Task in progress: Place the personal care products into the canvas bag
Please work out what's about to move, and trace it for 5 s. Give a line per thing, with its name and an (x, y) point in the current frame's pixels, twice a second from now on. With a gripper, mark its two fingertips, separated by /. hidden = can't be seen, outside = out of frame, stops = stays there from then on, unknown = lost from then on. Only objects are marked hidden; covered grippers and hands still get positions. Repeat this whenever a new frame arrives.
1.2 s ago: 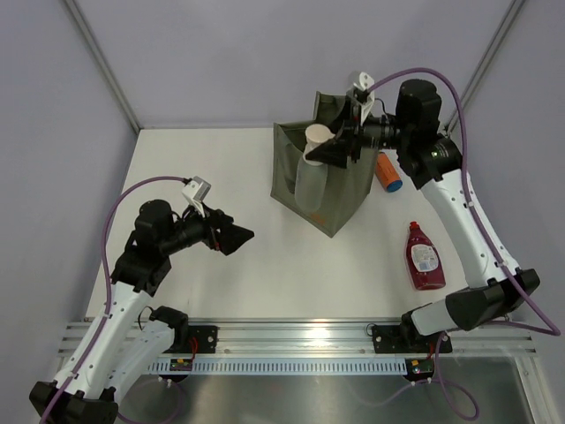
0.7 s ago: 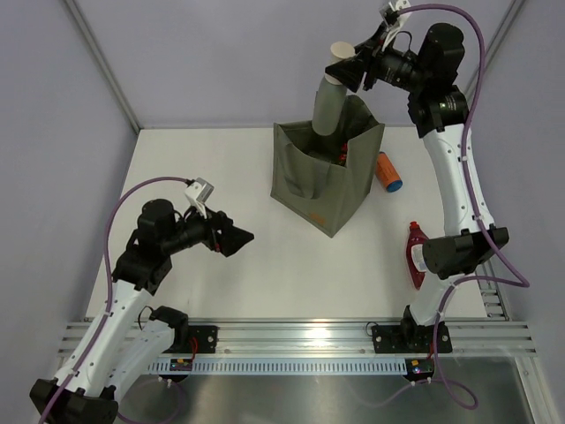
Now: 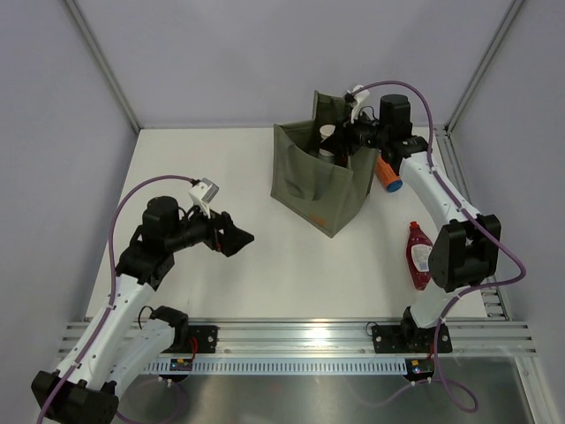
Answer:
orange and blue pump bottle: (387, 170) (387, 170) (387, 170) (387, 170) (387, 172) (389, 177) (391, 178) (389, 159) (361, 106) (326, 132) (325, 155)
robot's right gripper: (321, 145)/(329, 138) (331, 131)/(353, 113) (395, 134)/(423, 133) (387, 166)/(410, 160) (381, 178)/(397, 172) (384, 188)/(398, 183) (387, 194)/(401, 195) (390, 166)/(398, 172) (337, 112)/(346, 102) (321, 142)/(331, 132) (321, 150)/(337, 132)

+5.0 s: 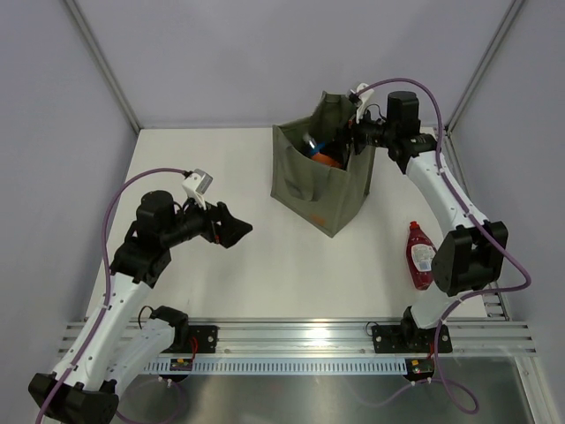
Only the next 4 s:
red bottle with white label: (424, 257) (424, 257) (424, 258) (424, 259) (414, 251) (403, 208) (369, 143) (324, 117) (319, 139)
robot's left gripper: (230, 213)/(252, 225) (226, 214)/(248, 228) (223, 215)/(246, 226) (232, 217)/(252, 230) (242, 219)/(259, 232) (248, 222)/(262, 234) (250, 221)/(264, 230) (248, 210)/(264, 218) (248, 209)/(264, 216)
robot's right gripper: (321, 150)/(337, 132) (369, 154)/(397, 137) (408, 249)/(437, 245) (411, 264)/(438, 259) (408, 255)/(418, 254) (390, 222)/(399, 220) (366, 132)/(374, 125) (310, 119)/(319, 116) (303, 140)/(322, 131)

